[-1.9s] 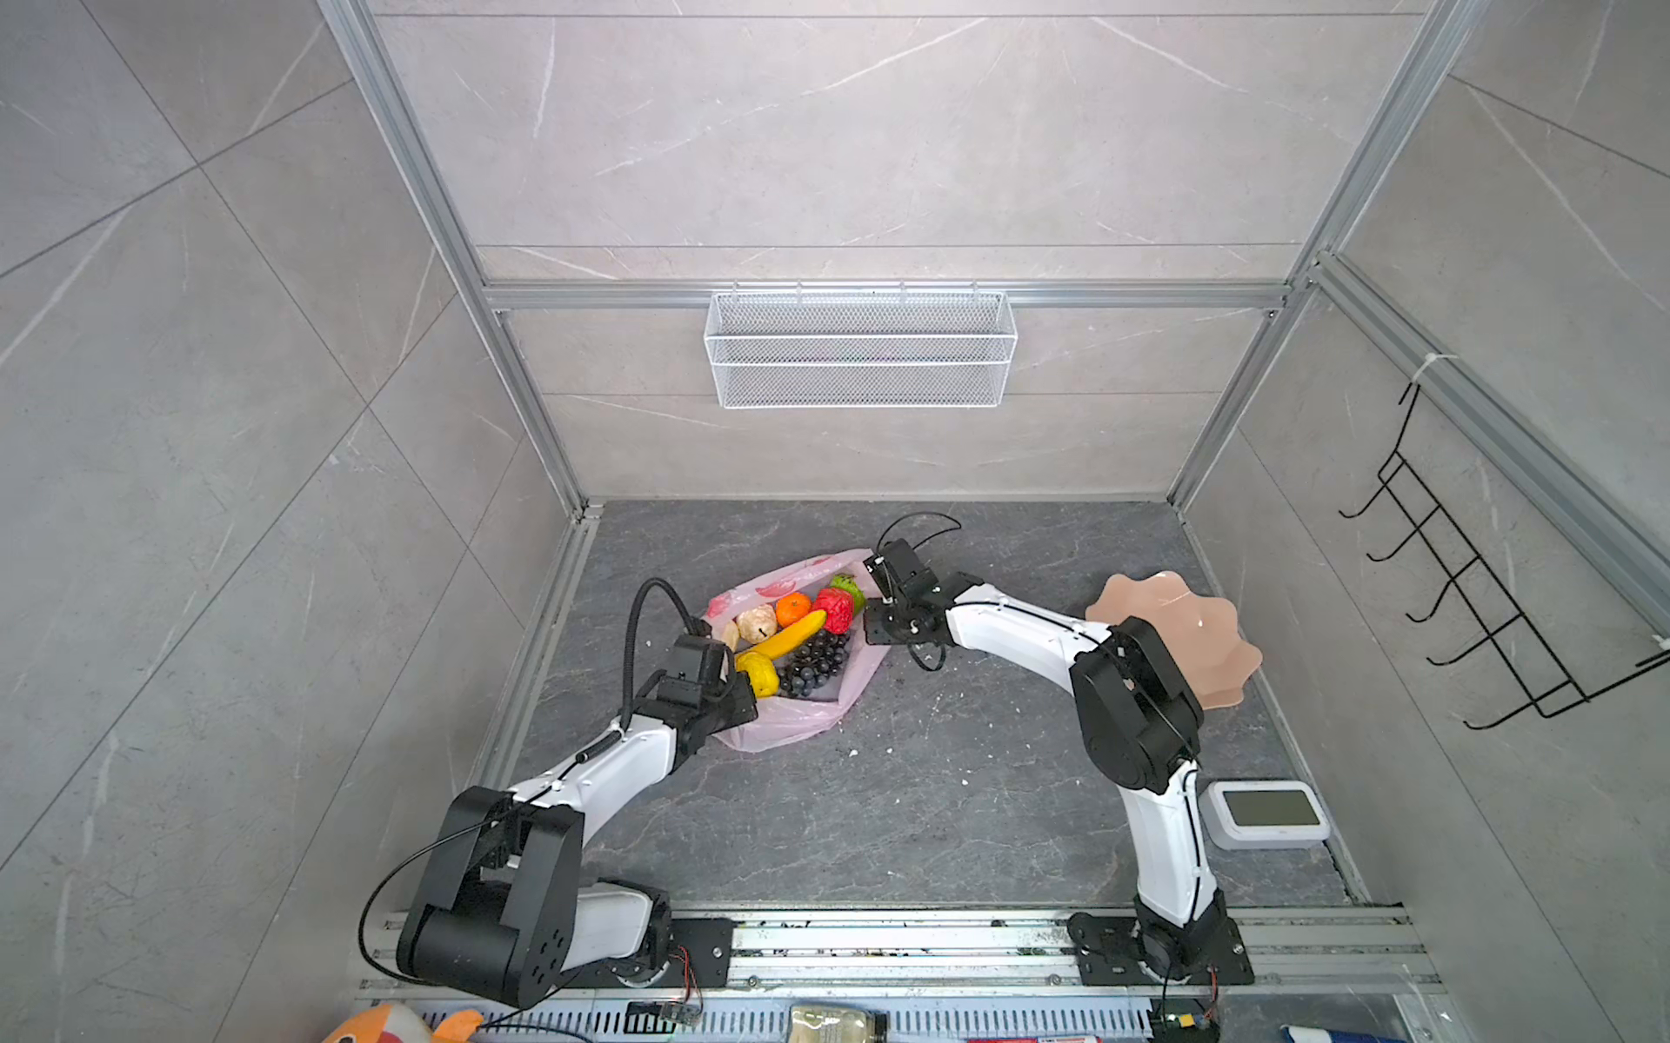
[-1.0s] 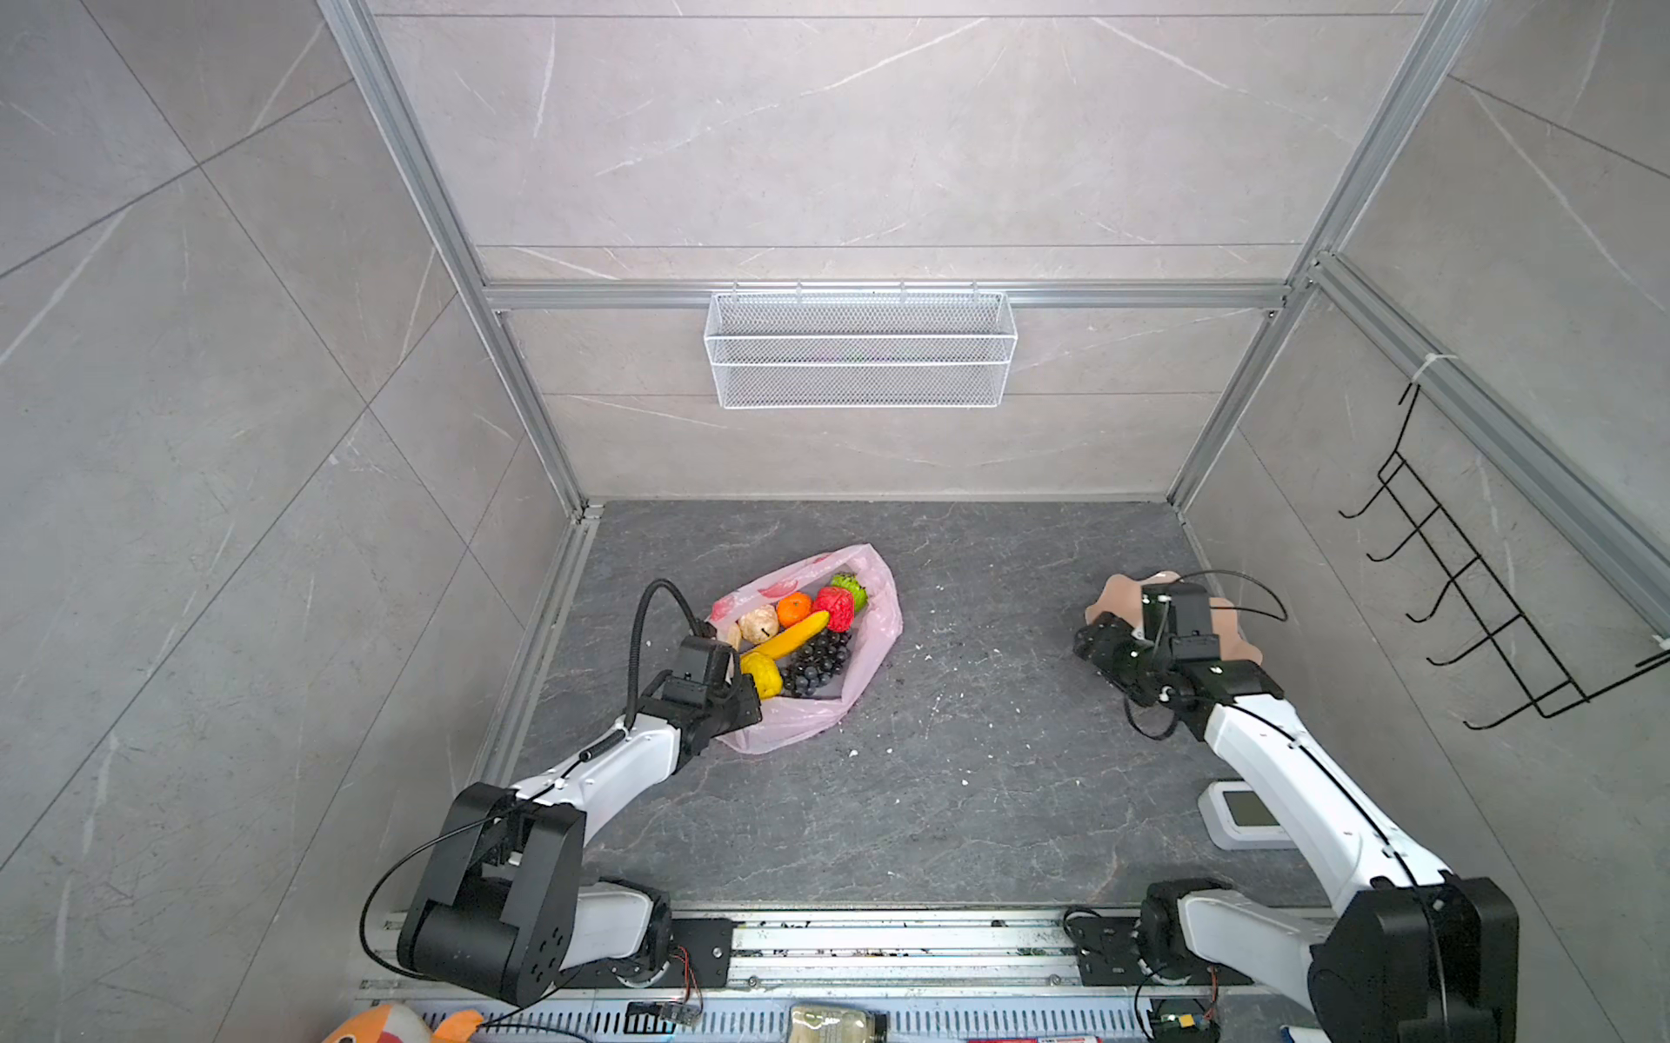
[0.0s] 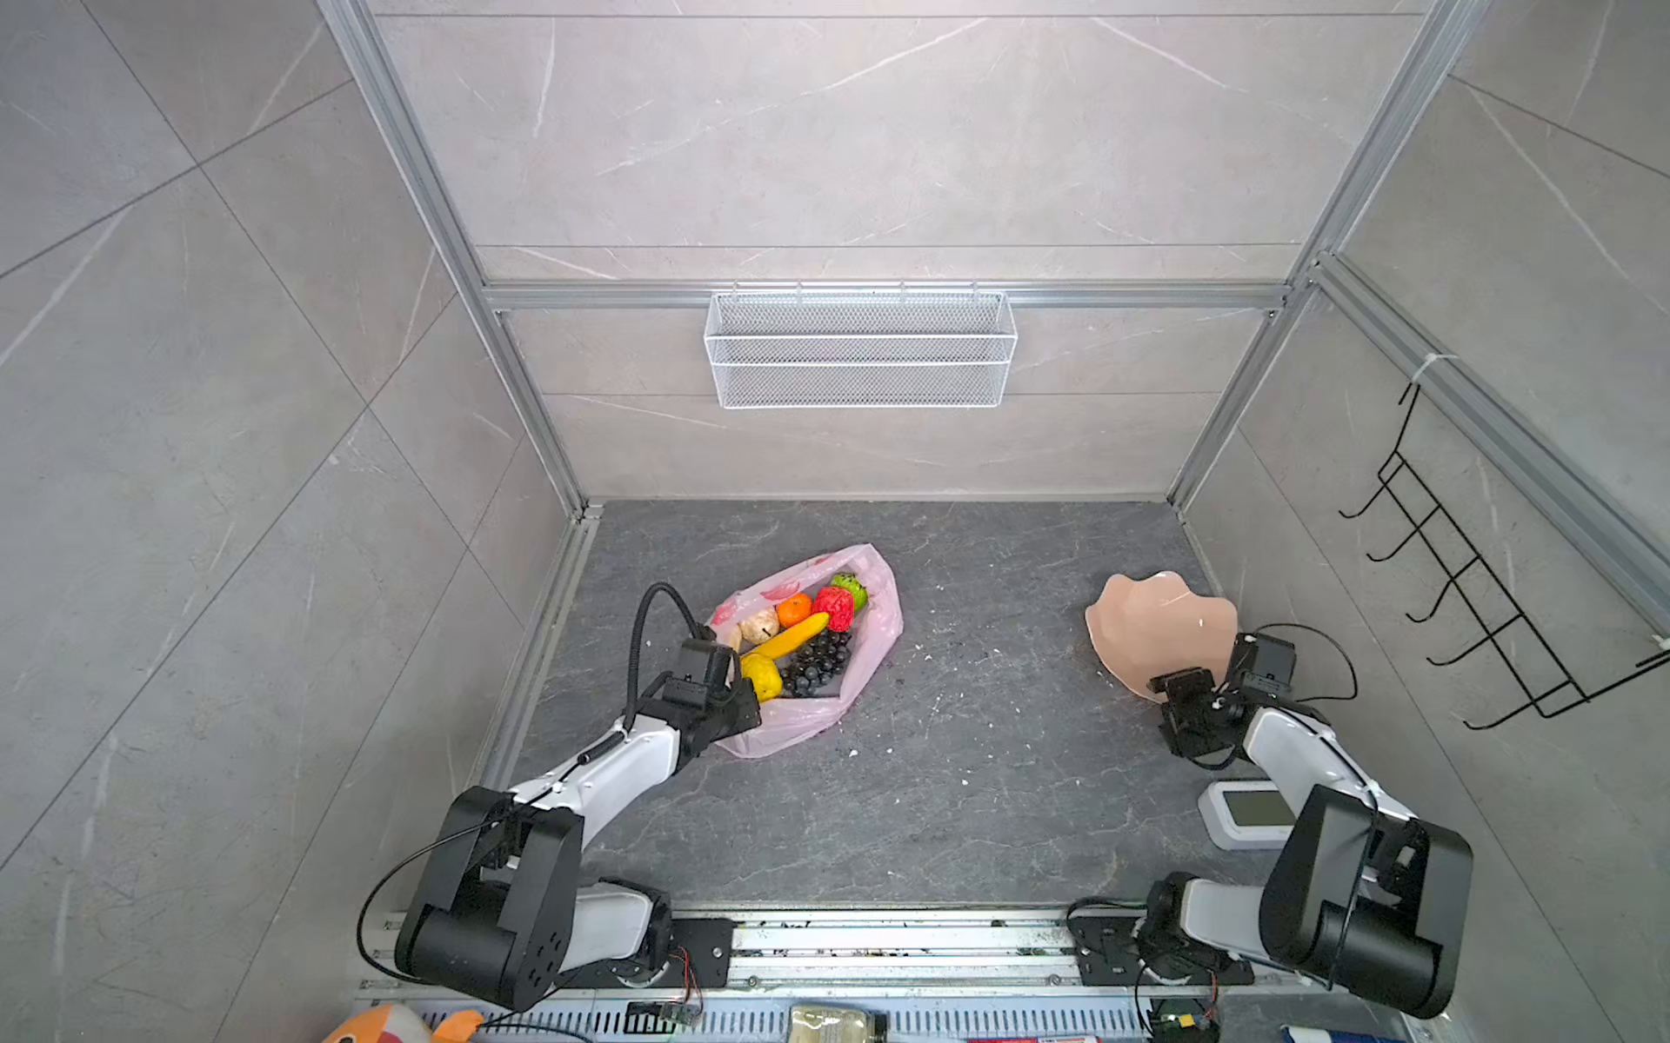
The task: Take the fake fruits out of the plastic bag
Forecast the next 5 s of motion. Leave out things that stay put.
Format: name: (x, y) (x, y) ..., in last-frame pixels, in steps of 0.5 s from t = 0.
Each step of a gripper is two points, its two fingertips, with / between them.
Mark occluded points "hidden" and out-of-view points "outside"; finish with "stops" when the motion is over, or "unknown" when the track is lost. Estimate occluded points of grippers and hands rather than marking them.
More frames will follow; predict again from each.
peach scalloped bowl: (1172, 639) (1160, 635) (1144, 634) (1075, 650) (990, 680) (924, 727) (915, 734) (927, 742) stops
right gripper: (1153, 681)/(1164, 701) (1151, 684)/(1158, 699) (1146, 689)/(1151, 701) (1099, 708)/(1105, 719) (1037, 737)/(1042, 748) (981, 774)/(986, 785) (973, 779)/(978, 789) (982, 789)/(988, 798) (986, 765)/(994, 780) (941, 677)/(947, 705) (850, 609)/(864, 633)

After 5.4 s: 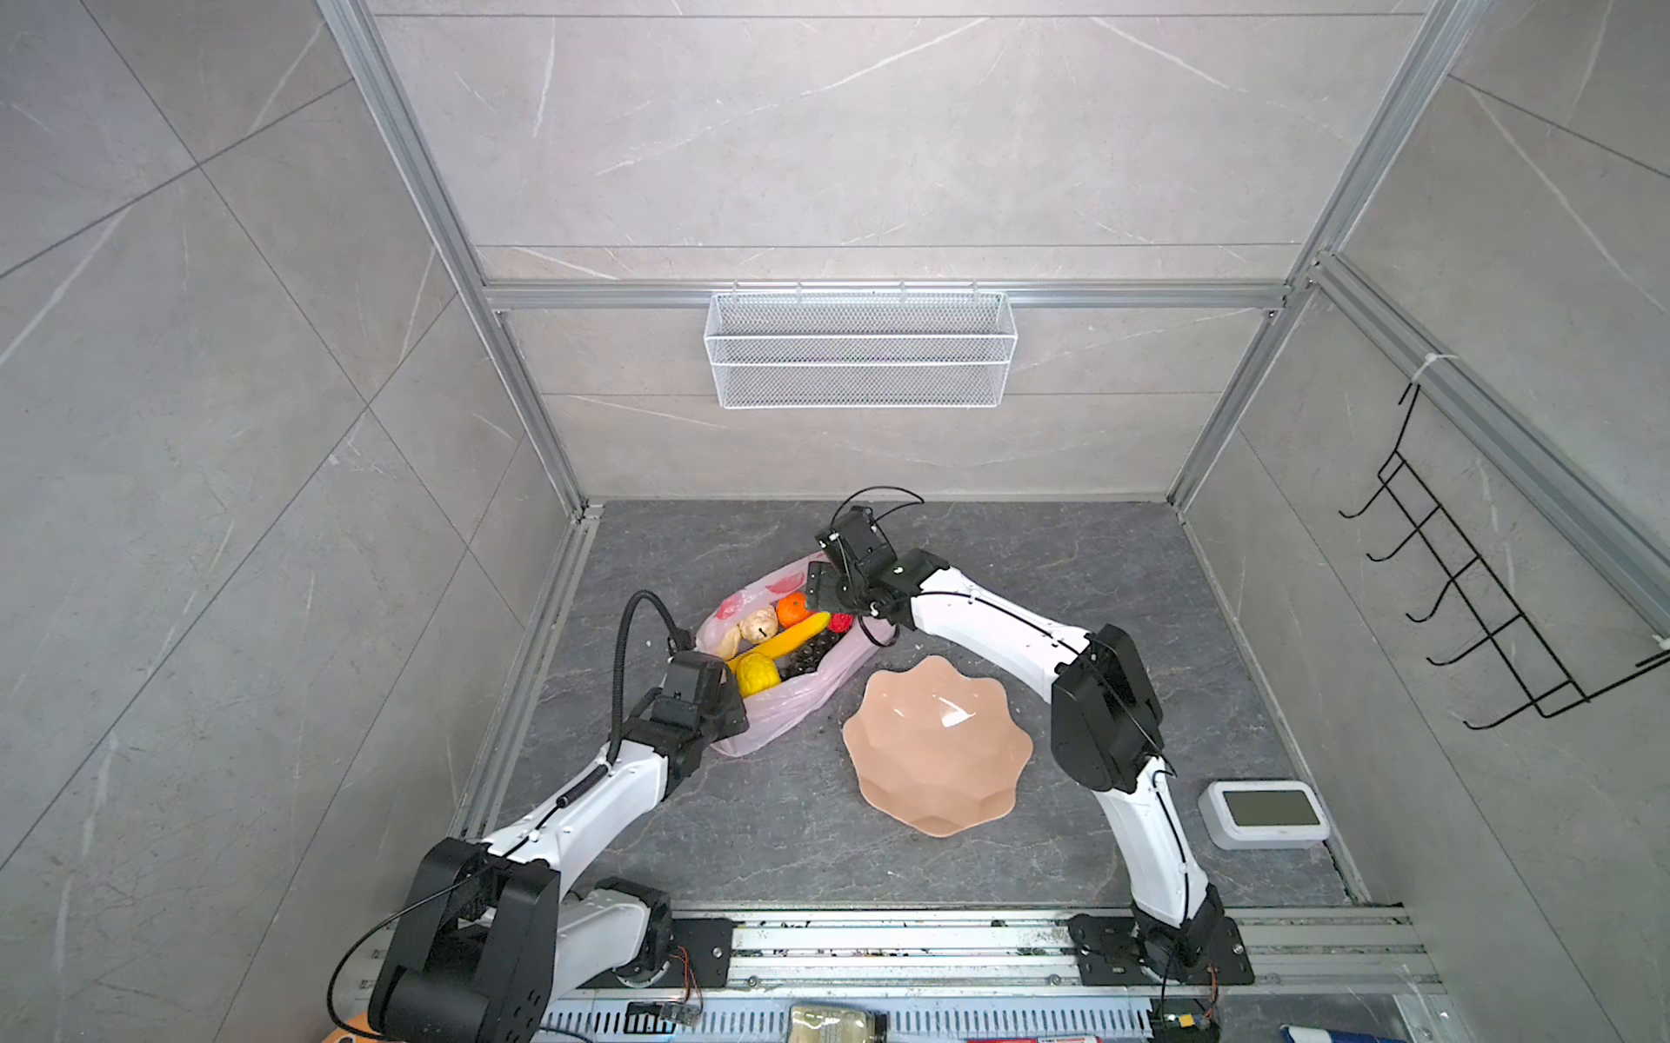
red fake fruit: (835, 610) (839, 606) (844, 600) (852, 598) (886, 622) (929, 689) (949, 745) stops
right gripper: (814, 602)/(851, 613) (820, 598)/(856, 609) (828, 592)/(863, 604) (839, 590)/(873, 603) (873, 612)/(907, 625) (911, 689)/(948, 683) (928, 750)/(965, 732) (927, 768)/(973, 743) (923, 770)/(969, 744) (880, 726)/(921, 710) (763, 717)/(799, 701)

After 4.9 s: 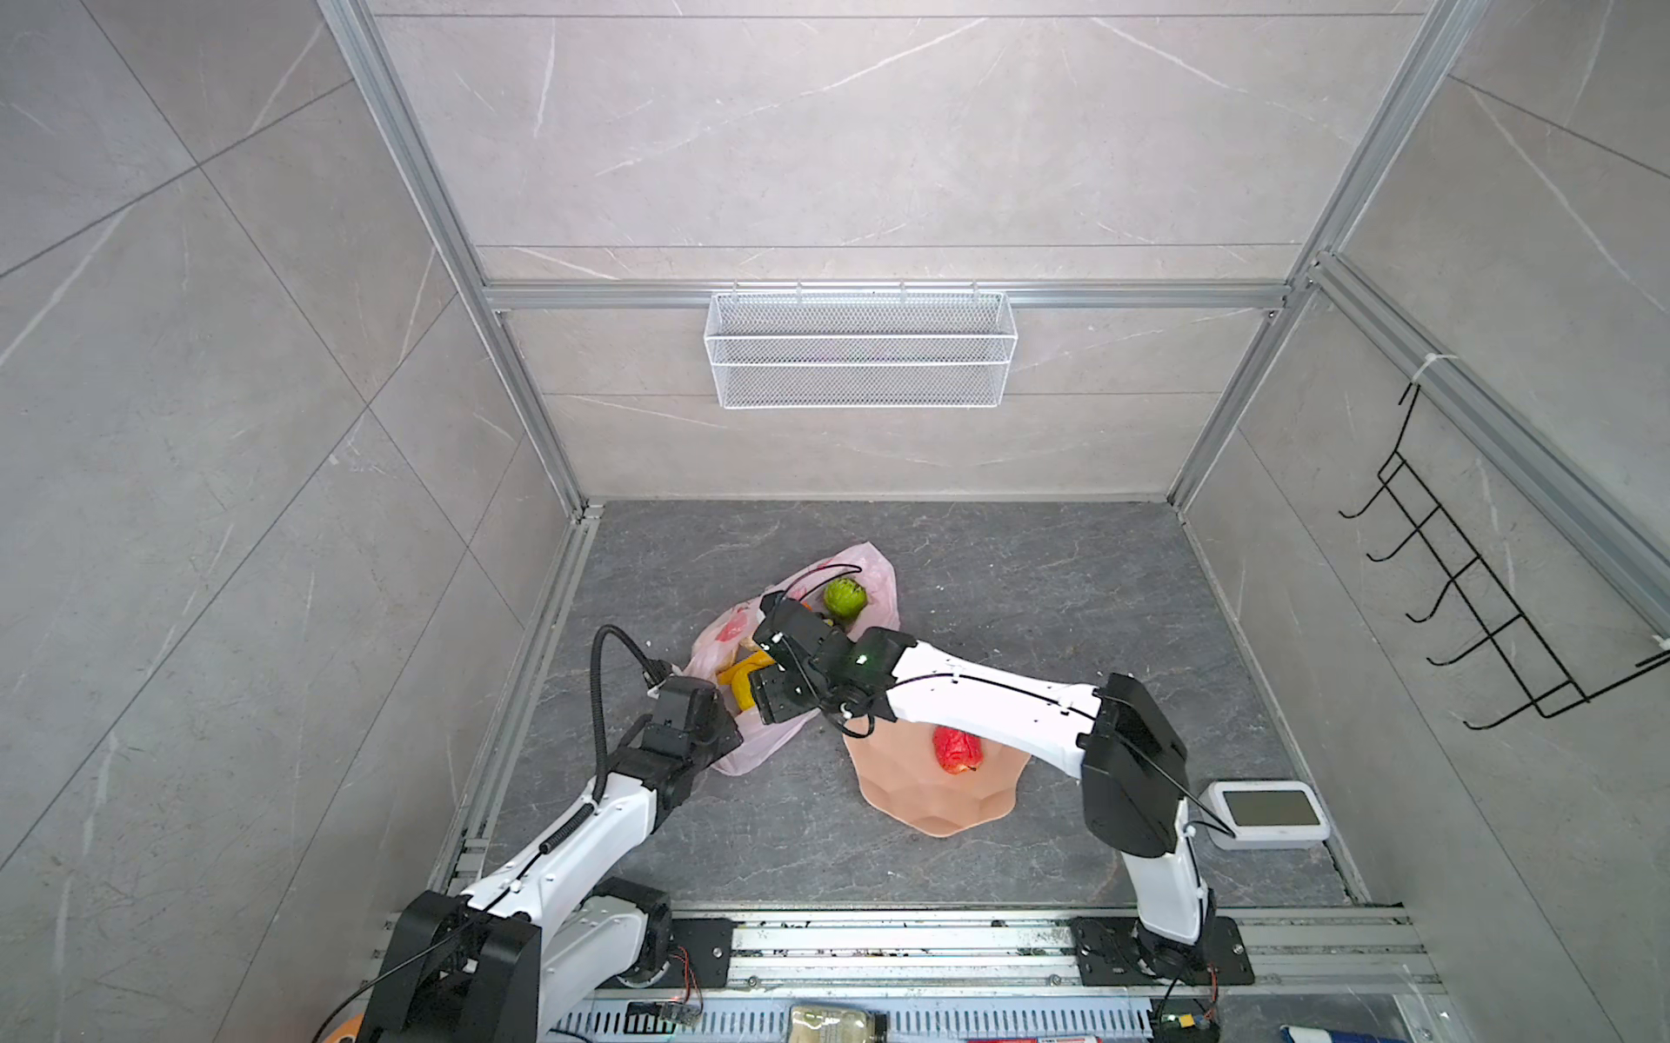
yellow fake lemon: (749, 686) hidden hidden (751, 699) (756, 703) hidden hidden hidden (934, 769) stops
right gripper: (765, 717)/(801, 701) (750, 715)/(787, 698) (736, 712)/(773, 694) (736, 714)/(770, 696) (740, 714)/(774, 696) (762, 713)/(796, 698) (800, 724)/(834, 708) (855, 753)/(892, 732) (911, 782)/(950, 756) (909, 786)/(952, 754) (892, 769)/(936, 738)

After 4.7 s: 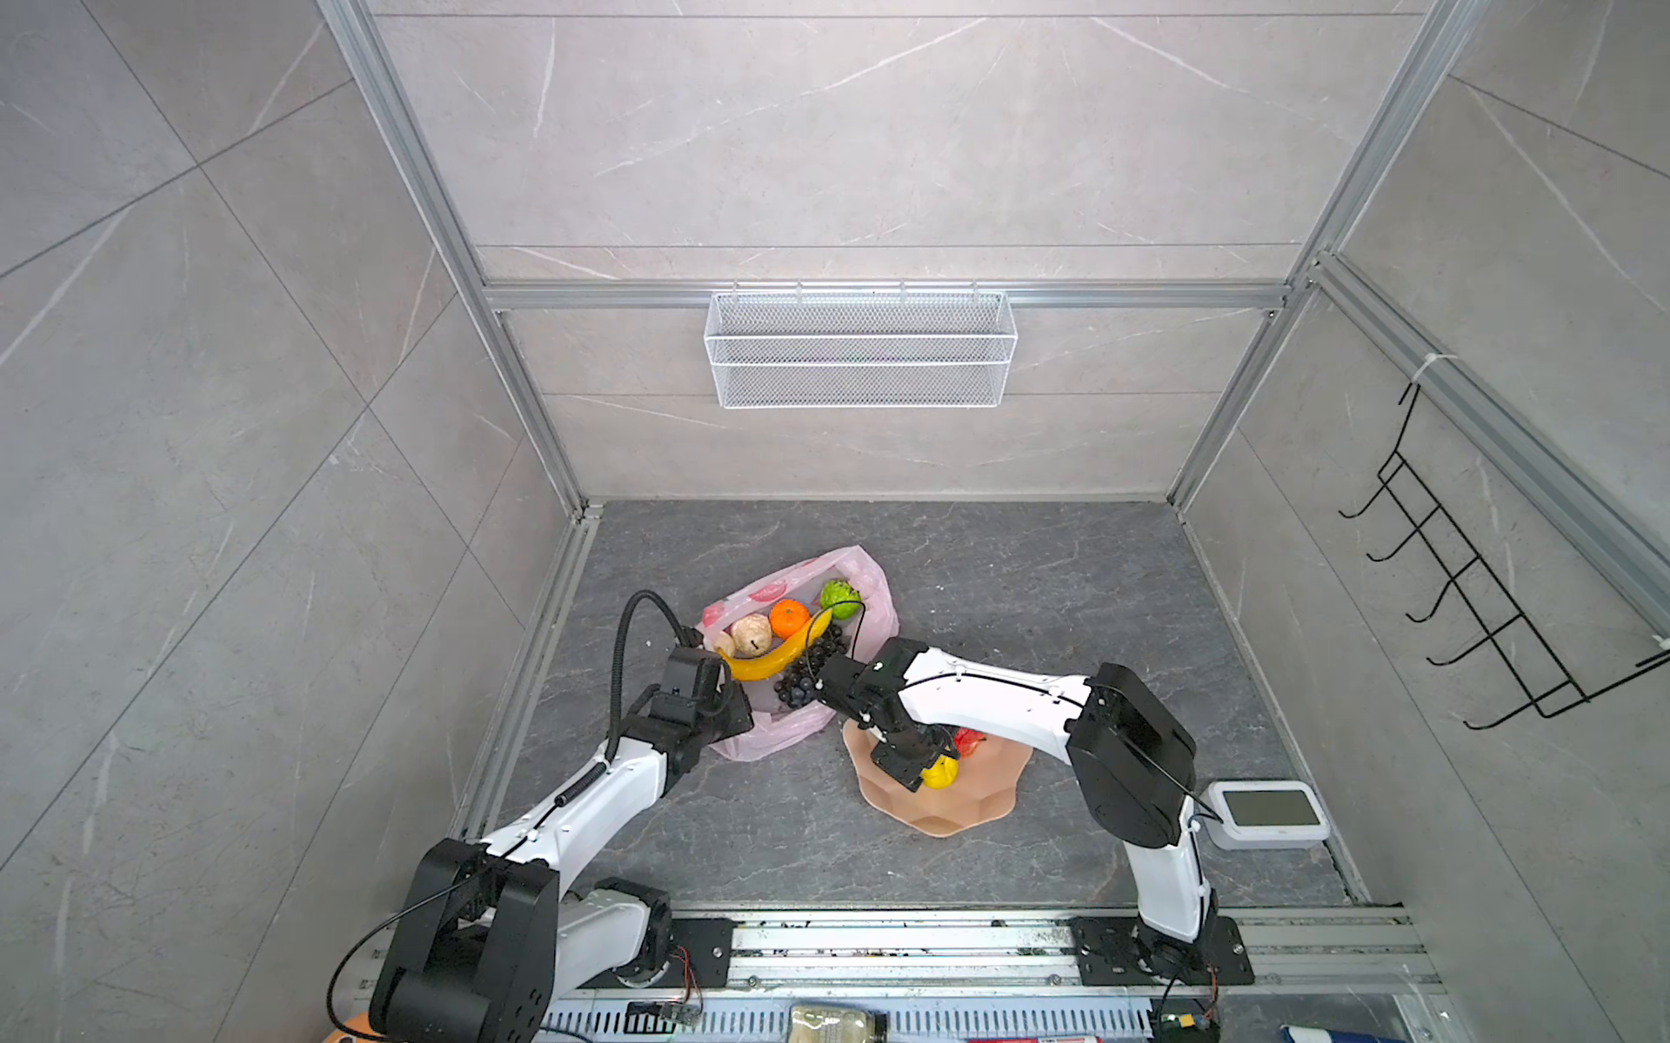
left gripper: (731, 704)/(738, 712) (728, 707)/(738, 716) (725, 711)/(737, 721) (723, 714)/(736, 725) (718, 672)/(738, 681) (725, 651)/(747, 659) (726, 642)/(750, 650) (718, 651)/(738, 658) (720, 667)/(730, 672) stops
right gripper: (908, 787)/(952, 754) (882, 757)/(925, 727) (856, 727)/(897, 701) (830, 696)/(869, 675) (833, 644)/(868, 648) (825, 615)/(862, 629) (817, 601)/(856, 616) stops

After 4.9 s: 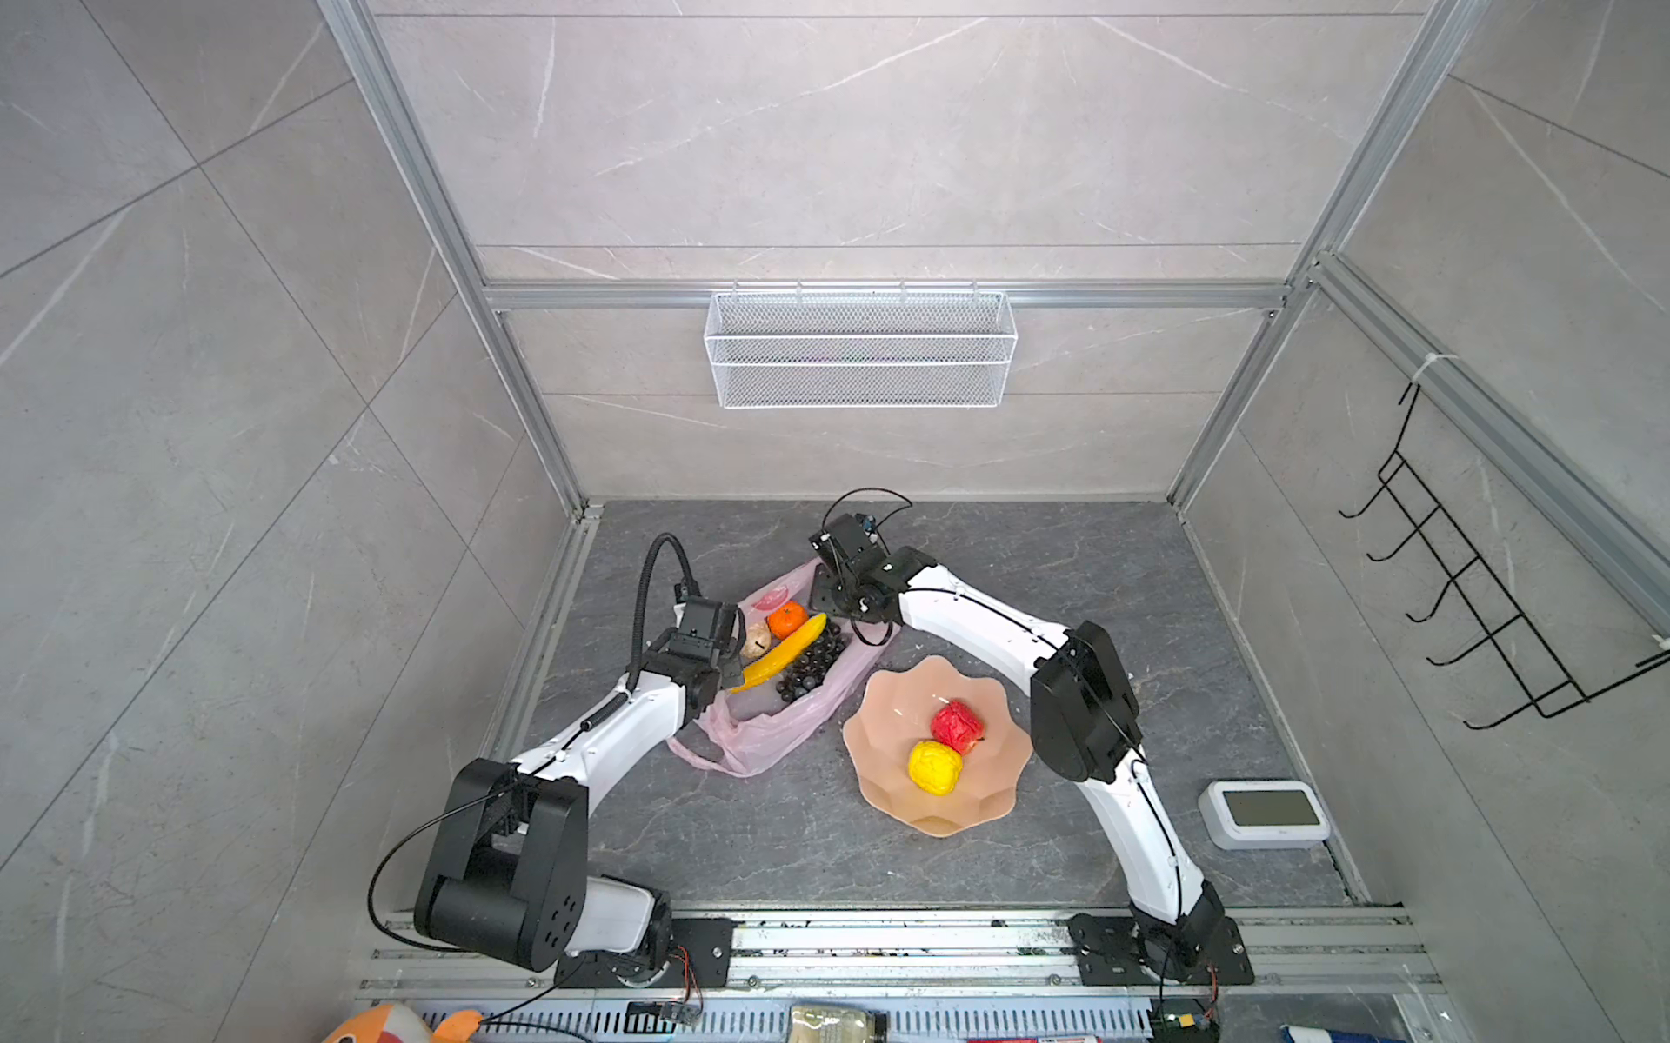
right gripper: (817, 597)/(851, 610) (817, 610)/(851, 621) (851, 634)/(885, 631) (920, 711)/(957, 691) (957, 764)/(996, 736) (963, 785)/(1005, 751) (962, 788)/(1004, 754) (959, 791)/(1003, 754) (950, 789)/(1000, 751) (938, 769)/(986, 737) (876, 727)/(916, 707)

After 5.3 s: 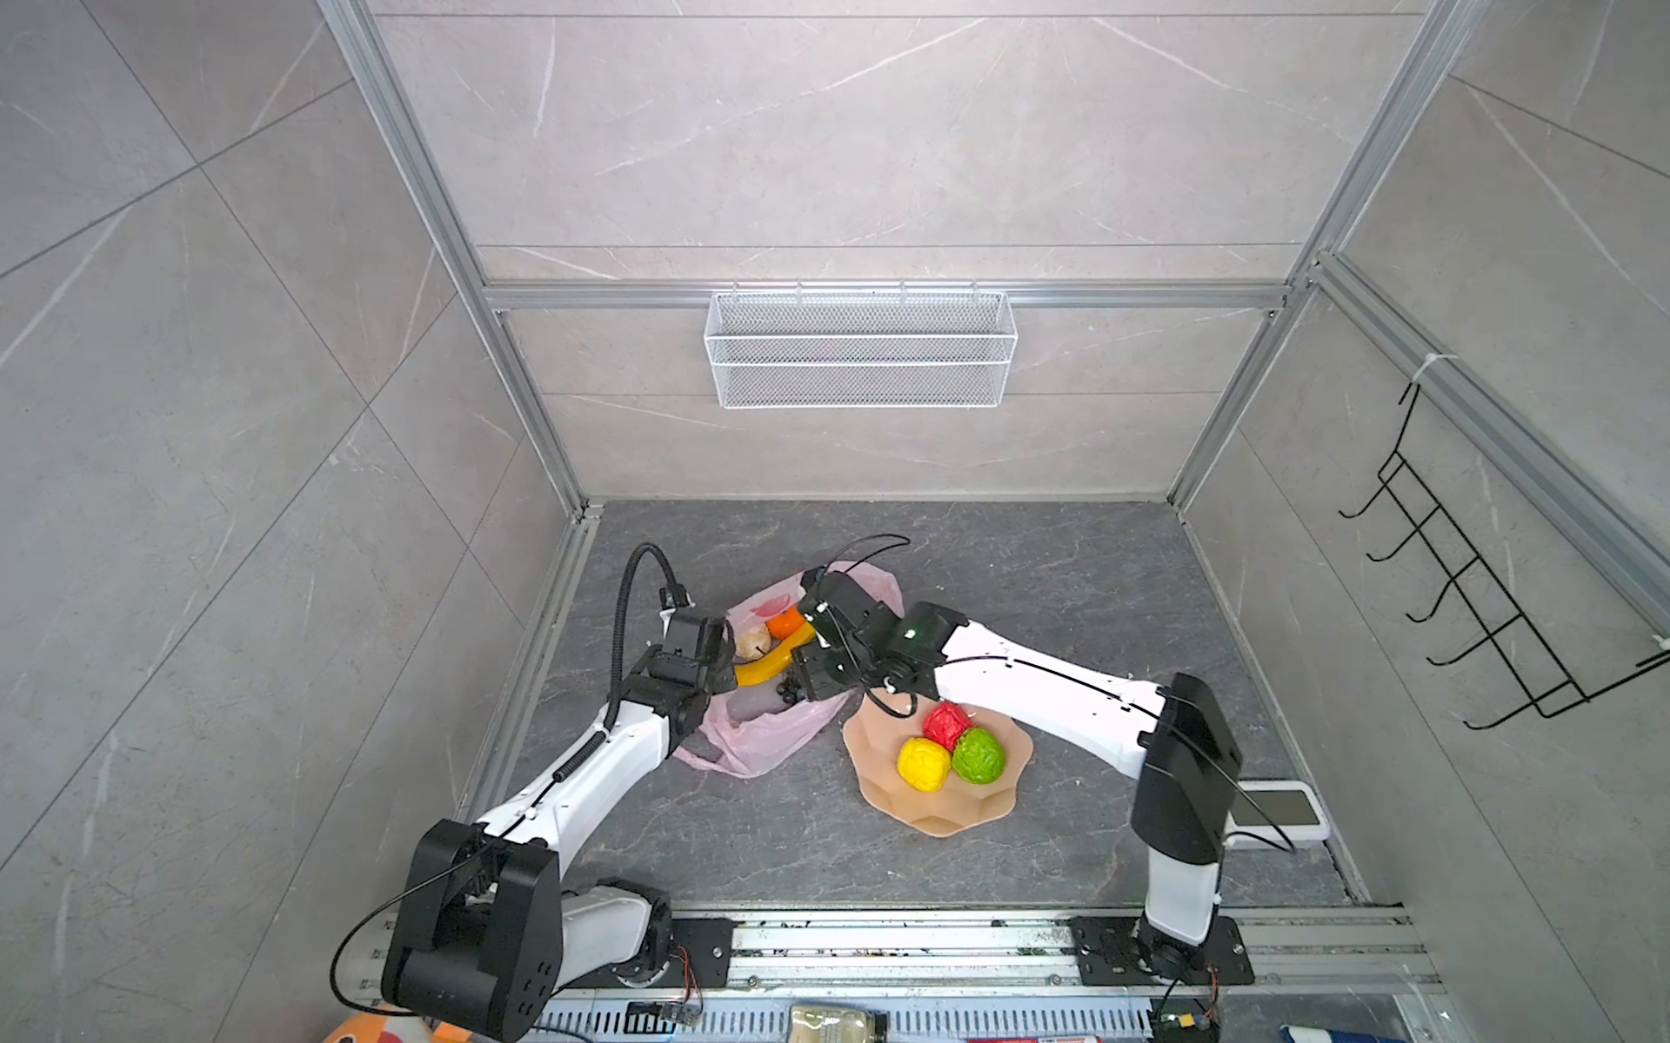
right gripper: (804, 696)/(840, 683) (778, 641)/(814, 639) (765, 628)/(798, 621) (765, 634)/(799, 623) (772, 637)/(804, 625) (780, 639)/(811, 626) (792, 633)/(824, 623) (811, 648)/(842, 638) (872, 683)/(903, 670) (887, 725)/(918, 712) (885, 735)/(918, 722)

